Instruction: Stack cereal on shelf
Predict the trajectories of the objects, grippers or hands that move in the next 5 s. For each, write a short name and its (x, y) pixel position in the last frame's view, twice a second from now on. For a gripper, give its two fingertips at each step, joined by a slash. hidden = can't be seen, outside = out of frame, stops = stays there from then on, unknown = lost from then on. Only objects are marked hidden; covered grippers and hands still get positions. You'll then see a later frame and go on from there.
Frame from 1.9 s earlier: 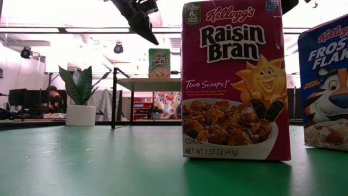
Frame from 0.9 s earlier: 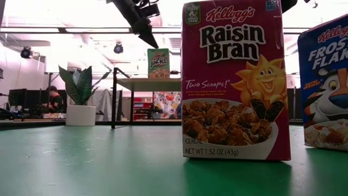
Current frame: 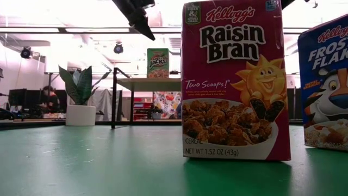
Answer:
robot's left gripper: (153, 39)/(153, 39) outside outside outside outside outside outside outside outside outside outside
robot's right gripper: (223, 36)/(223, 36) (223, 0)/(223, 1) (240, 40)/(240, 40) (235, 64)/(235, 65) (235, 68)/(235, 73) (235, 70)/(236, 77) (239, 65)/(241, 73) (243, 68)/(244, 75) (242, 85)/(243, 87) (240, 83)/(241, 85) (213, 46)/(215, 52)

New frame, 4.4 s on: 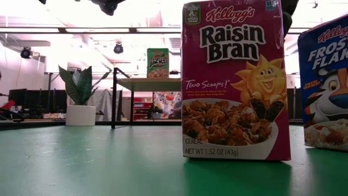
green Apple Jacks cereal box: hidden hidden (174, 23) (170, 33) (165, 46) (160, 58) (162, 59) (162, 59) (161, 59) (157, 60) (156, 60)
robot's right gripper: (241, 84)/(242, 86) (222, 58)/(224, 63) (184, 11)/(187, 17) (170, 24)/(172, 27) (166, 44)/(168, 45) (162, 49)/(165, 50) (164, 45)/(166, 47) (165, 29)/(167, 31) (181, 45)/(181, 45) (170, 45)/(170, 45) (168, 45)/(168, 45)

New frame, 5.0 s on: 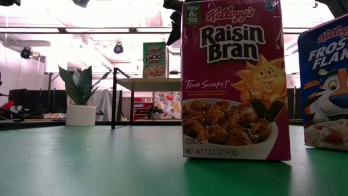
robot's left gripper: outside outside outside (126, 18)/(126, 18) (136, 50)/(136, 50) (142, 53)/(142, 53) (143, 55)/(143, 55) (143, 54)/(143, 54) stops
robot's right gripper: (168, 45)/(168, 45) (163, 35)/(164, 35) (158, 5)/(158, 5) (166, 19)/(166, 20) (169, 27)/(169, 27) (172, 34)/(172, 34) (172, 34)/(172, 34) (176, 41)/(176, 41) (174, 42)/(174, 42) (171, 49)/(171, 49) (170, 48)/(170, 48)

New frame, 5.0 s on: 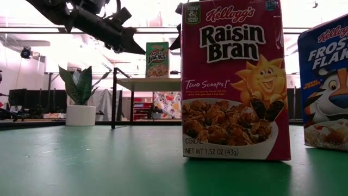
robot's right gripper: (170, 48)/(170, 48) (170, 48)/(170, 48) (169, 50)/(169, 50) (168, 47)/(168, 47) (169, 47)/(169, 47) (170, 49)/(170, 49) (170, 49)/(170, 49) (169, 48)/(169, 48) (173, 39)/(173, 39) (160, 44)/(160, 44) (162, 49)/(162, 49)

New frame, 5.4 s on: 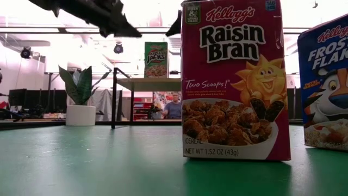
purple Raisin Bran cereal box: (234, 81) (234, 81) (234, 81) (234, 81) (234, 81) (234, 81) (234, 81) (236, 79) (225, 53) (215, 30) (215, 36)
robot's left gripper: (141, 36)/(141, 36) outside outside outside outside outside outside outside outside stops
robot's right gripper: (166, 36)/(166, 36) outside outside outside outside outside/(217, 6) (246, 29)/(227, 60) (241, 24)/(230, 49) (233, 19)/(226, 39) outside (220, 22)/(220, 25)

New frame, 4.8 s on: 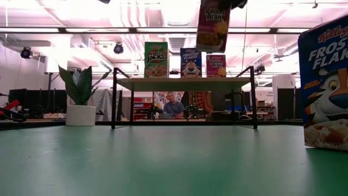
purple Raisin Bran cereal box: (213, 25) (218, 53) (216, 59) (216, 60) (217, 61) (218, 62) stops
robot's right gripper: (218, 9)/(218, 15) (220, 38)/(221, 40) (218, 51)/(219, 52) (218, 48)/(219, 50) (220, 50)/(219, 50) (222, 53)/(222, 52) (221, 45)/(221, 46) (223, 40)/(223, 41) (228, 50)/(228, 50) stops

